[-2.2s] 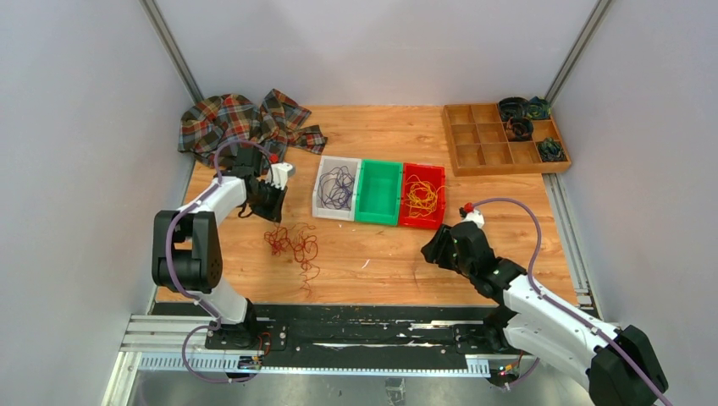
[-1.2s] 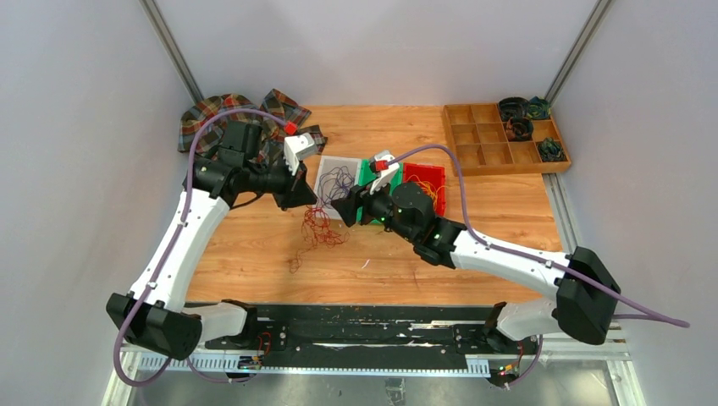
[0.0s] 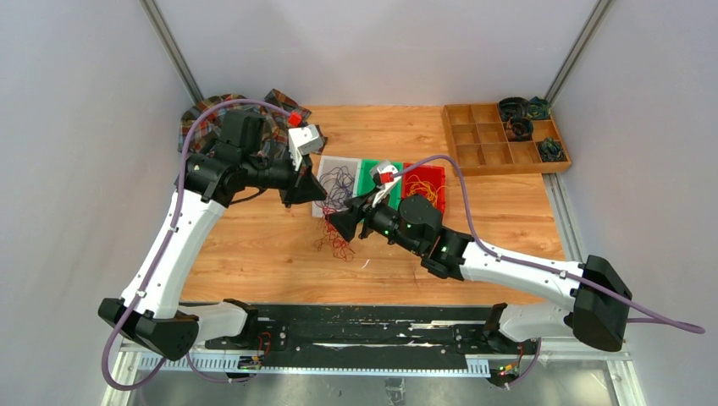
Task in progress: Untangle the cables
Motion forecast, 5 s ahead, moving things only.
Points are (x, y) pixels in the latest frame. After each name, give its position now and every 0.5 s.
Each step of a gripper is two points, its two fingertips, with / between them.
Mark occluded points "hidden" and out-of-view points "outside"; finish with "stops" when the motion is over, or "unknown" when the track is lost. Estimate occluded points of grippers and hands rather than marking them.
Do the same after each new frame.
tangled red cable: (335, 233) (327, 233) (330, 212) (333, 191) (334, 195) (304, 162) (285, 150) (272, 192) (278, 223) (287, 224) (279, 226)
robot's left gripper: (327, 196)/(327, 196) (330, 197)/(330, 197) (328, 193)/(328, 193) (323, 173)/(323, 173) (308, 137)/(308, 137) (234, 43)/(234, 43) outside (204, 31)/(204, 31) (240, 84)/(240, 84) (235, 97)/(235, 97) (230, 101)/(230, 101)
robot's right gripper: (326, 216)/(342, 203) (325, 203)/(343, 192) (310, 196)/(326, 186) (324, 217)/(338, 211) (343, 232)/(347, 231) (351, 244)/(352, 243) (359, 251)/(360, 251) (335, 250)/(354, 242) (321, 247)/(336, 235) (316, 244)/(331, 232) (306, 229)/(316, 221)

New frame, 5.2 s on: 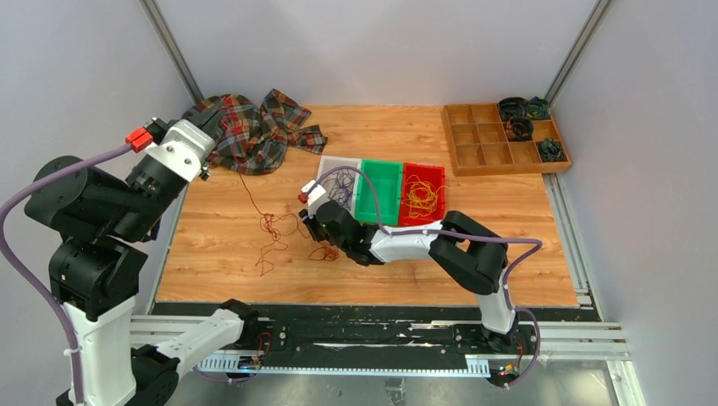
tangled red cable: (277, 227) (296, 231) (316, 235) (327, 236) (325, 237) (324, 238) (322, 238) (321, 246) (321, 255) (325, 250) (325, 241)
robot's left gripper: (228, 103)/(228, 103) (232, 120)/(232, 120) (262, 179)/(271, 189) (292, 188)/(308, 223) (318, 193)/(328, 209) (321, 199)/(321, 199) (317, 194)/(318, 195) (315, 192)/(320, 201) (321, 208)/(322, 214) (320, 211)/(320, 211) (311, 192)/(311, 192)
robot's right gripper: (304, 221)/(310, 216) (309, 212)/(310, 212) (327, 178)/(328, 178) (330, 182)/(330, 182) (322, 195)/(323, 194) (325, 196)/(326, 196) (323, 201)/(323, 201) (313, 215)/(313, 215) (311, 229)/(311, 229) (317, 225)/(323, 214) (337, 204)/(351, 189)

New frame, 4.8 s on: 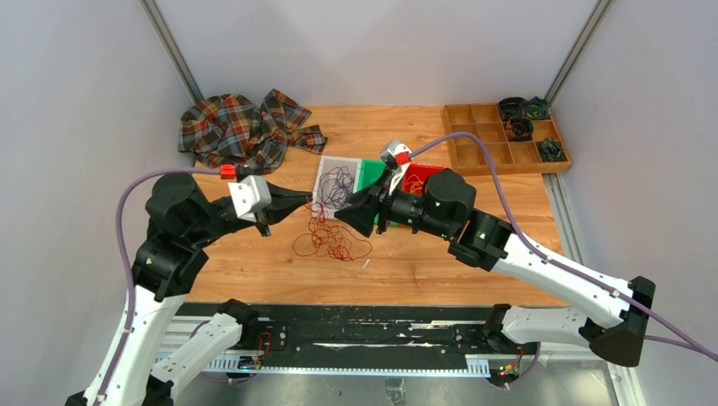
tangled red cable: (330, 237) (319, 246) (326, 244) (314, 234) (303, 226) (286, 200) (270, 186) (286, 207) (307, 231) (318, 244) (319, 246)
robot's left gripper: (314, 196)/(314, 196) (311, 192)/(311, 192) (313, 195)/(313, 195) (309, 185)/(309, 185) (282, 159)/(282, 159) (212, 89)/(212, 89) outside outside (148, 7)/(148, 7) (298, 77)/(298, 77) (367, 126)/(367, 126)
robot's right gripper: (335, 213)/(344, 200) (322, 212)/(337, 191) (303, 210)/(317, 188) (296, 210)/(304, 200) (322, 232)/(330, 227) (337, 244)/(349, 239) (343, 247)/(359, 242) (354, 252)/(363, 250) (354, 254)/(363, 252) (381, 230)/(402, 224) (419, 224)/(440, 224)

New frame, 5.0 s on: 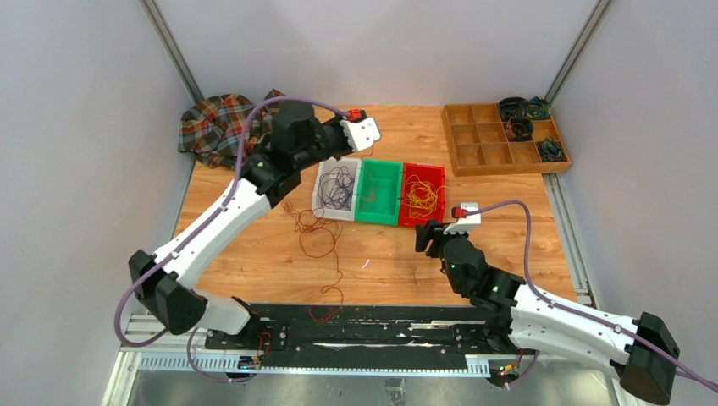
robot's left gripper: (365, 125)/(365, 125) (382, 137)/(382, 137) (397, 164)/(397, 164) (405, 181)/(405, 181) (389, 180)/(389, 180) (384, 182)/(384, 182) (382, 146)/(386, 169) (373, 167)/(375, 196) (313, 132)/(328, 163) (275, 157)/(295, 182) (274, 161)/(293, 187)
robot's right gripper: (418, 223)/(439, 223) (430, 226)/(448, 228) (433, 228)/(451, 230) (434, 229)/(451, 231) (434, 229)/(451, 231) (434, 229)/(451, 231) (434, 229)/(450, 232) (432, 229)/(450, 231) (363, 242)/(385, 234) (329, 267)/(347, 256) (338, 284)/(345, 279)

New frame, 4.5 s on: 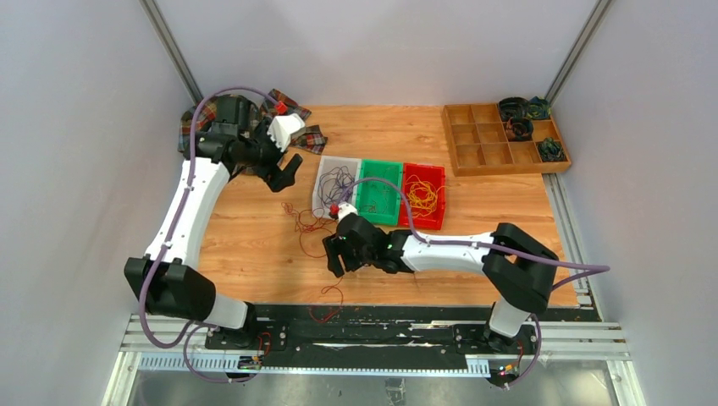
tangled red cable: (319, 246) (321, 244) (323, 241) (327, 218) (327, 211) (322, 228) (317, 229) (312, 218) (304, 202) (288, 173) (272, 143)
robot's left gripper: (275, 157)/(295, 182) (274, 161)/(293, 187) (274, 160)/(293, 187) (281, 161)/(297, 194) (293, 158)/(305, 199) (314, 187)/(314, 229) (317, 203)/(318, 225) (314, 184)/(314, 184) (308, 160)/(308, 160) (296, 141)/(296, 141) (273, 103)/(273, 103)
robot's right gripper: (329, 267)/(347, 257) (339, 284)/(345, 279) (338, 243)/(339, 243) (343, 191)/(344, 191) (320, 178)/(320, 177) (306, 185)/(306, 184) (299, 183)/(299, 182) (316, 195)/(331, 172) (316, 217)/(332, 192) (292, 215)/(307, 193) (298, 239)/(308, 226)

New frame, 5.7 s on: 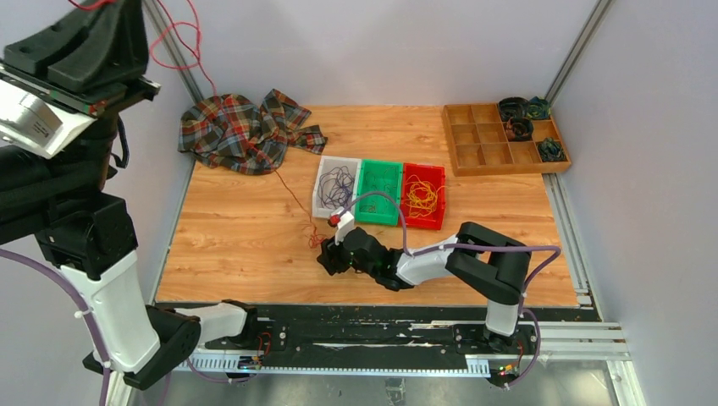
tangled red cable: (222, 103) (187, 121) (197, 120) (224, 107) (225, 116) (224, 116) (228, 105) (225, 98) (231, 94) (237, 90) (257, 81)
robot's right gripper: (318, 258)/(329, 249) (323, 255)/(336, 247) (278, 204)/(296, 177) (273, 221)/(285, 189) (272, 207)/(278, 193) (265, 225)/(275, 194) (268, 221)/(275, 203) (290, 234)/(292, 231) (313, 254)/(316, 251) (304, 258)/(320, 239) (307, 281)/(314, 270)

